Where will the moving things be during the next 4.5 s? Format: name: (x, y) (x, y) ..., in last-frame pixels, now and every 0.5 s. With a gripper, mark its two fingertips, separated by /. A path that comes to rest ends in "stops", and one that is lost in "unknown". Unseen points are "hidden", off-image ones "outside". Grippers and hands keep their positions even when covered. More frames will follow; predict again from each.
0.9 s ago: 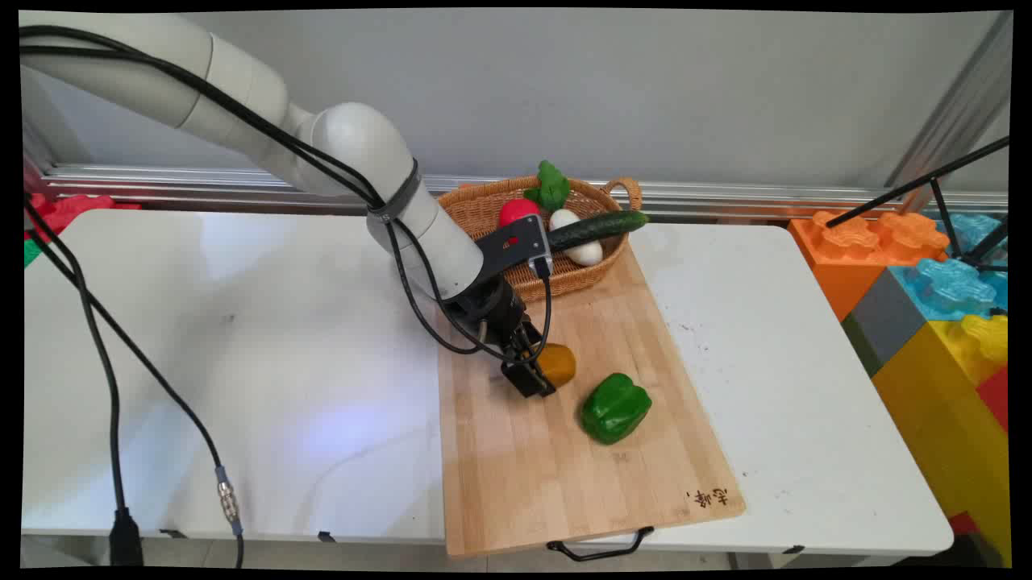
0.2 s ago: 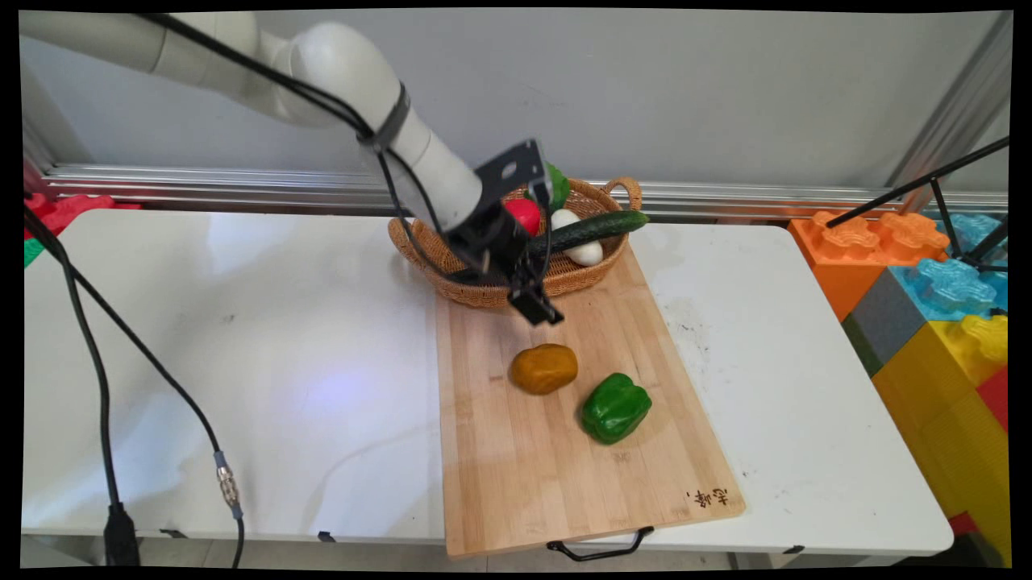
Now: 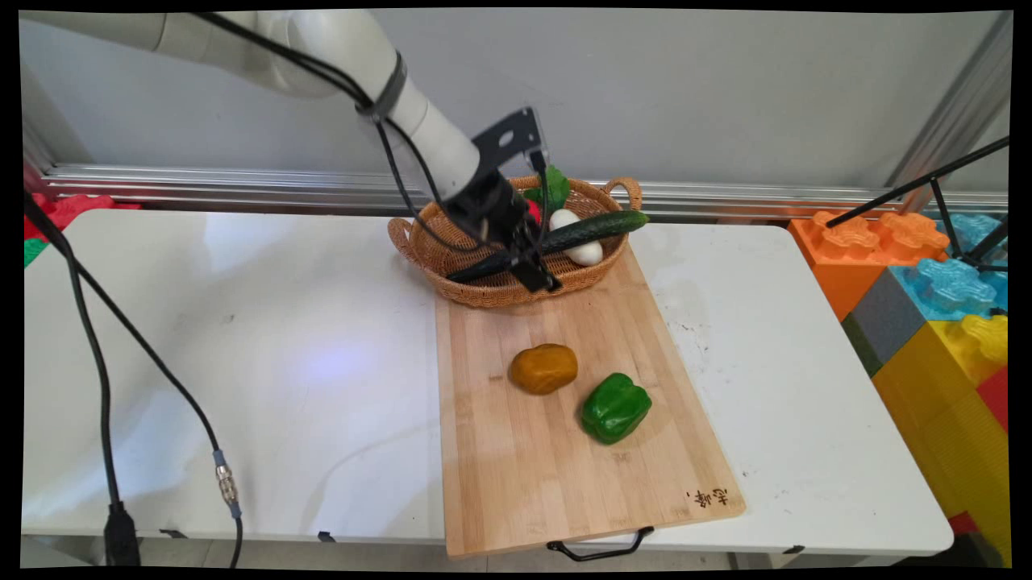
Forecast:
long dark green cucumber: (550, 243) (550, 243) (550, 243) (550, 243) (549, 238) (570, 208) (592, 201) (599, 239) (607, 278) (611, 298)
black robot gripper: (555, 290)/(535, 253) (538, 261)/(525, 223) (528, 249)/(521, 210) (538, 257)/(530, 227) (540, 251)/(532, 232) (561, 222)/(553, 205) (581, 216)/(575, 198) (591, 253)/(585, 234) (601, 290)/(596, 271) (606, 309)/(601, 290)

